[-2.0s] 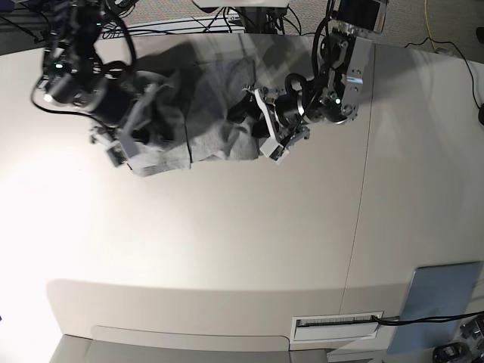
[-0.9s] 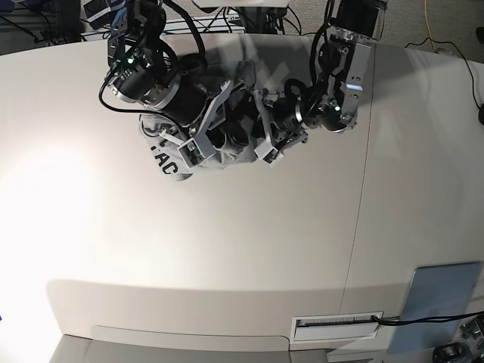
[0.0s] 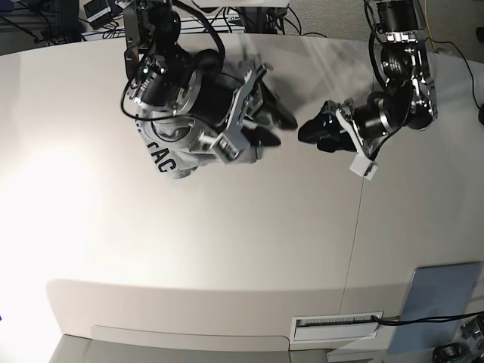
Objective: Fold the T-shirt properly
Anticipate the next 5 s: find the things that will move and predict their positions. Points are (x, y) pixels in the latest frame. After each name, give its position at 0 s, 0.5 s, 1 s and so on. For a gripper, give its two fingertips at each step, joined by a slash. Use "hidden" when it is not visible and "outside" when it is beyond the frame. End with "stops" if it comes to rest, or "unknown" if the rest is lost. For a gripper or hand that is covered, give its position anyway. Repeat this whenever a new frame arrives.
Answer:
grey T-shirt with black lettering: (198, 119) (198, 119) (198, 119) (198, 119) (198, 119) (201, 119) (213, 119) stops
robot's left gripper: (319, 149)/(302, 141) (256, 118)/(241, 99) (224, 118)/(208, 95) (219, 127)/(203, 104) (216, 117)/(204, 93) (225, 129)/(224, 128) (299, 160)/(298, 159) (263, 115)/(254, 105) (232, 94)/(221, 86) (208, 97)/(197, 90) (224, 94)/(203, 79)
robot's right gripper: (293, 117)/(279, 133) (146, 155)/(128, 161) (52, 122)/(34, 121) (48, 115)/(30, 114) stops

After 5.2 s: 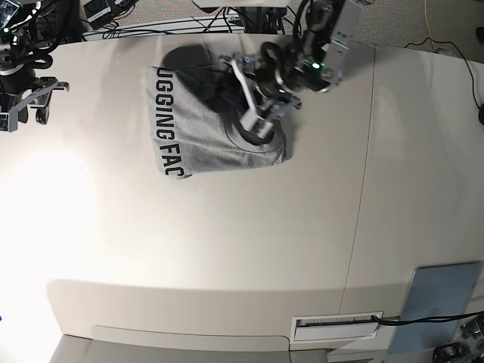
grey T-shirt with black lettering: (213, 119) (213, 119) (213, 119) (213, 119) (217, 119) (235, 110) (235, 110) (235, 111) (231, 123) (245, 148) (247, 152)
robot's left gripper: (241, 106)/(219, 94) (231, 97)/(208, 85) (220, 99)/(206, 94) (221, 100)/(220, 100) (291, 82)/(290, 81) (322, 73)/(312, 63) (283, 95)/(282, 93) (255, 60)/(254, 59) (275, 96)/(273, 95) (302, 172)/(300, 171) (345, 138)/(343, 138)
robot's right gripper: (50, 114)/(33, 114) (51, 111)/(34, 110) (51, 111)/(34, 110) (51, 111)/(34, 111) (51, 111)/(34, 111) (51, 111)/(34, 111) (108, 135)/(92, 139) (150, 171)/(139, 174) (170, 153)/(161, 157) (197, 115)/(188, 121) (108, 95)/(98, 96)

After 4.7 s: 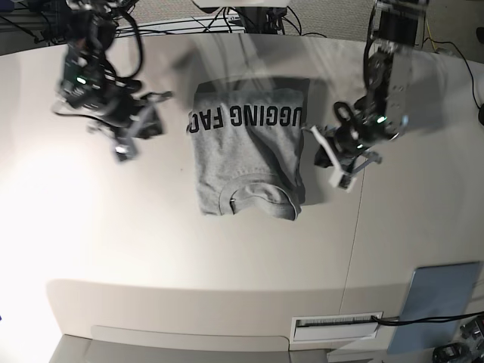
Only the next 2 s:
robot's left gripper: (316, 167)/(315, 167) (357, 82)/(356, 82) outside outside outside
robot's right gripper: (169, 122)/(159, 127) (82, 44)/(72, 44) outside outside outside

